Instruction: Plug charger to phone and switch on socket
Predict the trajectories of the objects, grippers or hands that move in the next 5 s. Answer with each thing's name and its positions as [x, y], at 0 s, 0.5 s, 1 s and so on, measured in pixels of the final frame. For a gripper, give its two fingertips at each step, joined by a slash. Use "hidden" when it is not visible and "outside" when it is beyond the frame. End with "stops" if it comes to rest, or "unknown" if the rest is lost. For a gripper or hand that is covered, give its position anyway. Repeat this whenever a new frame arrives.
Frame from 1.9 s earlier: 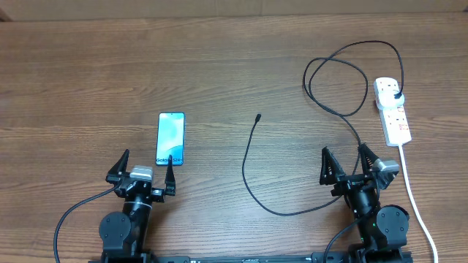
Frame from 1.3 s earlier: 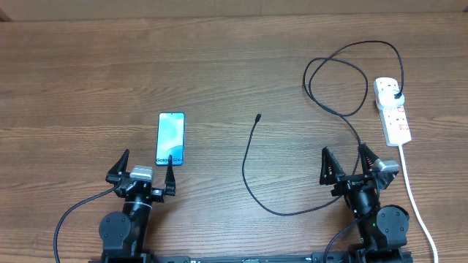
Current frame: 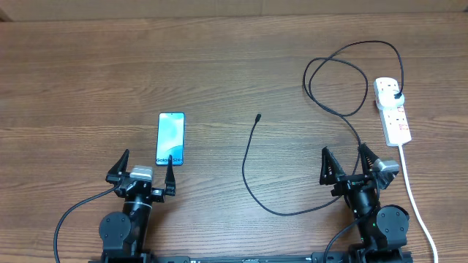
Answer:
robot's left gripper: [129, 151]/[169, 156] [129, 151]/[169, 156] [129, 151]/[169, 156] [129, 151]/[169, 156] [128, 151]/[169, 156] [128, 151]/[168, 156] [127, 150]/[168, 154] [126, 150]/[166, 152] [118, 141]/[160, 143] [118, 114]/[161, 117] [129, 91]/[170, 93]

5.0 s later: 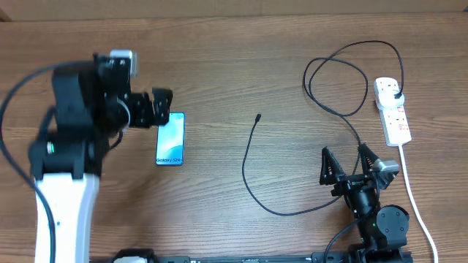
robot's left gripper: [129, 91]/[170, 93] [145, 97]/[180, 94] [147, 116]/[182, 112] [151, 125]/[185, 122] [155, 135]/[187, 134] [156, 139]/[187, 137] [155, 139]/[185, 138] [154, 141]/[182, 139] [159, 146]/[186, 139] [162, 149]/[189, 138] [162, 144]/[190, 136]

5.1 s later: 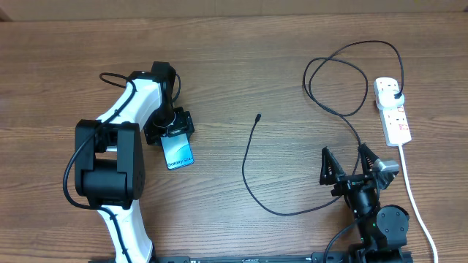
blue-screen smartphone: [175, 142] [175, 142] [175, 140] [175, 137] [175, 134] [187, 113] [206, 116] [211, 121] [224, 115] [228, 107] [224, 99]
robot's left gripper: [162, 144]/[189, 136] [161, 144]/[189, 136] [162, 144]/[188, 137] [164, 143]/[187, 136] [164, 133]/[188, 127] [179, 113]/[201, 103] [196, 116]/[217, 102] [203, 123]/[222, 105] [218, 121]/[232, 97] [221, 115]/[230, 87] [220, 108]/[226, 79]

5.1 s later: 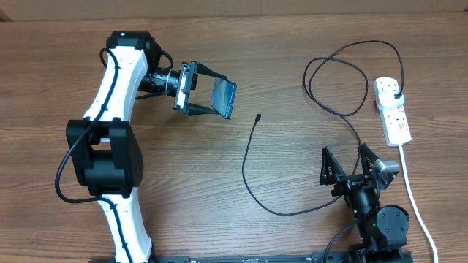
blue-screen smartphone: [224, 98] [224, 97] [224, 96] [224, 96] [224, 96] [223, 98] [223, 100] [220, 103] [214, 111] [209, 119] [210, 121]
robot's left gripper: [220, 108]/[226, 79] [220, 108]/[226, 78] [220, 108]/[226, 78] [220, 108]/[226, 79] [220, 108]/[226, 79] [220, 108]/[226, 79] [220, 109]/[226, 80] [211, 119]/[220, 93] [191, 130]/[201, 108] [194, 131]/[205, 109] [199, 131]/[210, 110]
robot's right gripper: [326, 149]/[361, 145] [326, 149]/[361, 145] [319, 153]/[352, 147] [317, 153]/[348, 151] [320, 141]/[354, 144] [322, 129]/[358, 135] [323, 123]/[359, 130] [316, 116]/[347, 125] [292, 108]/[315, 118] [264, 115]/[280, 126] [242, 120]/[253, 130]

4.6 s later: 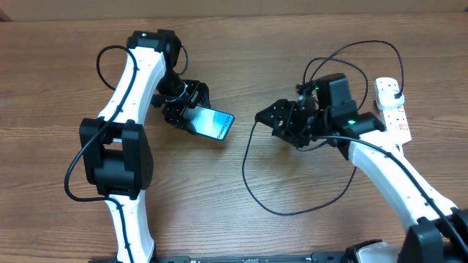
blue-screen smartphone: [207, 121] [211, 122] [214, 122] [219, 123] [223, 126] [223, 124] [226, 123] [238, 116] [265, 94] [284, 56] [275, 43]
robot's left gripper: [196, 131]/[208, 110] [199, 131]/[211, 110] [206, 131]/[217, 109] [215, 133]/[227, 112] [219, 135]/[232, 114] [219, 135]/[232, 113] [220, 138]/[237, 109] [226, 125]/[246, 97] [236, 85]/[253, 66] [242, 49]/[256, 29] [250, 41]/[259, 22]
robot's right gripper: [257, 118]/[272, 130] [239, 120]/[250, 129] [234, 119]/[244, 127] [230, 122]/[240, 129] [227, 125]/[232, 130] [228, 125]/[230, 127] [228, 124]/[229, 125] [245, 118]/[245, 118] [275, 91]/[275, 91] [292, 55]/[292, 55] [275, 45]/[275, 45]

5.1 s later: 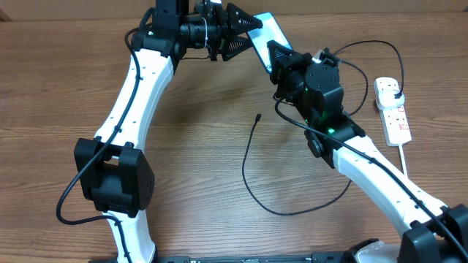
blue-screen smartphone: [271, 42] [267, 45] [265, 45] [264, 45] [263, 45] [259, 48] [219, 59] [202, 65] [193, 68] [187, 70] [186, 70]
robot's left gripper: [252, 40]/[260, 23] [260, 41]/[267, 27] [261, 40]/[266, 29] [260, 36]/[263, 31] [262, 34]/[263, 32] [261, 36]/[261, 36] [220, 50]/[221, 49] [201, 65]/[201, 65] [200, 61]/[200, 61] [190, 58]/[190, 57] [190, 58]/[190, 58]
robot's right gripper: [271, 47]/[271, 47] [265, 49]/[265, 49] [262, 50]/[262, 50] [262, 49]/[262, 49] [263, 48]/[262, 49] [261, 44]/[258, 58] [282, 69]/[287, 93] [279, 110]/[294, 121] [272, 102]/[281, 108] [255, 120]/[263, 125] [249, 122]/[257, 127]

